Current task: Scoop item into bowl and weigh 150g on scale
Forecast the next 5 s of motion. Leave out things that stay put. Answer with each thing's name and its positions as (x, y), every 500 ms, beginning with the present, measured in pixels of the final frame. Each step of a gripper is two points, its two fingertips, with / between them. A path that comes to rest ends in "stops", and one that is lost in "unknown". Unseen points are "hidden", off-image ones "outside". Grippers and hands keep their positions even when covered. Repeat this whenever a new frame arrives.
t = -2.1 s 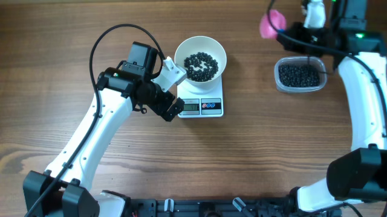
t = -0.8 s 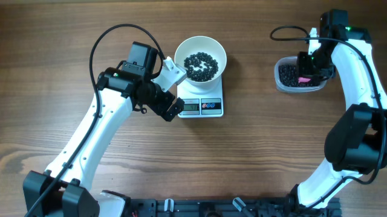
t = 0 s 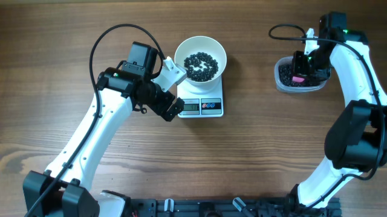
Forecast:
pink scoop with blue handle: (301, 73) (303, 74) (300, 73) (298, 73) (295, 73) (300, 72) (311, 71) (310, 66) (310, 62) (309, 57) (274, 51)
robot's right gripper: (295, 74)/(295, 74) (302, 75)/(302, 75) (292, 75)/(293, 75) (290, 76)/(291, 76) (288, 74)/(288, 74) (300, 74)/(300, 74) (316, 75)/(316, 76) (318, 78)/(318, 78) (317, 75)/(317, 76) (316, 66)/(316, 66) (299, 54)/(298, 54)

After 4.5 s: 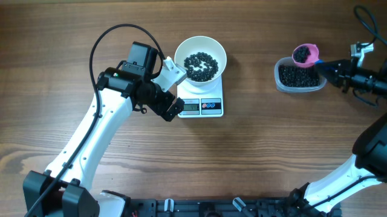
pink scoop with blue handle: (309, 57) (274, 51) (239, 45) (224, 52) (224, 36) (217, 37) (212, 37) (210, 36) (210, 37) (210, 37) (212, 34)
robot's right gripper: (316, 66)/(316, 66) (299, 54)/(298, 54) (249, 54)/(249, 54) (231, 59)/(231, 59) (232, 47)/(232, 47) (224, 49)/(225, 49) (224, 46)/(224, 45) (222, 47)/(222, 47) (221, 48)/(222, 48) (221, 49)/(222, 49) (222, 44)/(222, 44)

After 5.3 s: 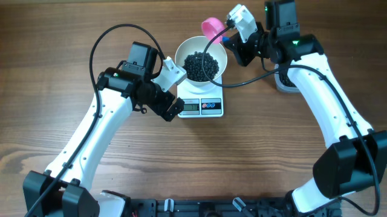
pink scoop with blue handle: (216, 32) (224, 33) (229, 29) (262, 35) (306, 49) (308, 72) hidden (312, 77) (312, 77) hidden hidden
robot's right gripper: (226, 43)/(226, 43) (231, 44)/(231, 43) (235, 41)/(235, 40) (244, 25)/(245, 25) (306, 61)/(307, 61) (311, 79)/(312, 79) (320, 80)/(320, 80) (313, 78)/(314, 78) (315, 80)/(315, 80) (303, 82)/(304, 82) (290, 79)/(291, 79)

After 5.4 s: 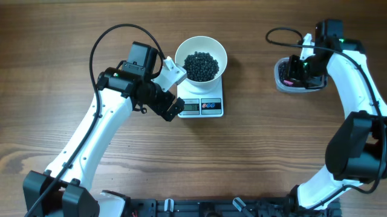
pink scoop with blue handle: (293, 75) (297, 74) (302, 72) (304, 70) (302, 68) (305, 71) (310, 72) (309, 67) (308, 52) (281, 33) (243, 26)
robot's right gripper: (286, 79)/(287, 79) (293, 79)/(293, 79) (301, 82)/(301, 83) (309, 77)/(309, 77) (307, 77)/(307, 77) (308, 77)/(308, 77) (315, 81)/(315, 81) (314, 75)/(314, 75) (315, 67)/(315, 67) (281, 37)/(281, 37) (251, 36)/(251, 36)

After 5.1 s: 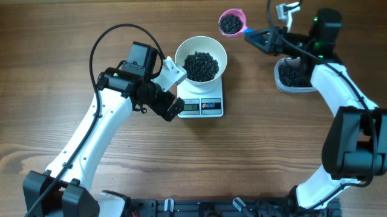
pink scoop with blue handle: (236, 25) (223, 27) (220, 29) (221, 26) (222, 24) (220, 30) (216, 34) (212, 35) (210, 33) (209, 32) (208, 28)
robot's right gripper: (244, 37)/(244, 38) (229, 41)/(229, 41) (228, 42)/(228, 42) (229, 39)/(229, 39) (232, 37)/(232, 37) (232, 40)/(232, 40) (223, 48)/(223, 47) (223, 47)/(223, 46) (223, 46)/(223, 45) (222, 42)/(222, 42) (221, 42)/(221, 42)

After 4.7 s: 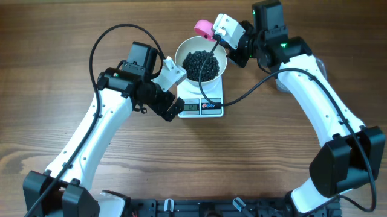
pink scoop with blue handle: (208, 32) (208, 25) (253, 17) (301, 55) (307, 58) hidden hidden hidden (302, 71) (295, 72) (289, 74)
robot's right gripper: (221, 43)/(221, 42) (220, 37)/(220, 36) (262, 32)/(262, 32) (304, 64)/(304, 64) (309, 66)/(310, 66) (317, 71)/(318, 71) (316, 80)/(316, 80) (313, 83)/(313, 83) (297, 76)/(298, 76) (303, 80)/(304, 80) (289, 82)/(290, 82)

